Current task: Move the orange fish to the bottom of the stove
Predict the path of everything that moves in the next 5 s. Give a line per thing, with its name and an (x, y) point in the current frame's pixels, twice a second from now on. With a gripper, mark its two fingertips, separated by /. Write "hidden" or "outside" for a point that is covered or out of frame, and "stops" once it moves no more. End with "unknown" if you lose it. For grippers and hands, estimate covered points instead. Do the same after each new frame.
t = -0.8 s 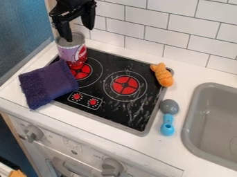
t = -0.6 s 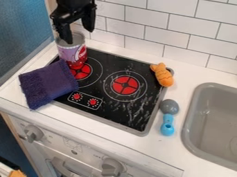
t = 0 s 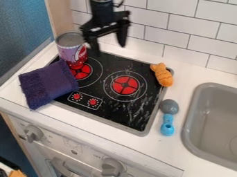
orange toy fish: (163, 75) (163, 75) (163, 74) (166, 75) (165, 76) (147, 61) (123, 64) (110, 84) (105, 95) (102, 101) (99, 105)
black robot gripper: (98, 55)/(123, 47) (136, 66)/(163, 63) (144, 74)/(172, 74) (156, 77)/(174, 76) (157, 79)/(171, 78) (139, 64)/(153, 61) (114, 69)/(128, 63) (100, 91)/(113, 83) (96, 101)/(110, 91) (92, 107)/(108, 93) (89, 110)/(107, 95)

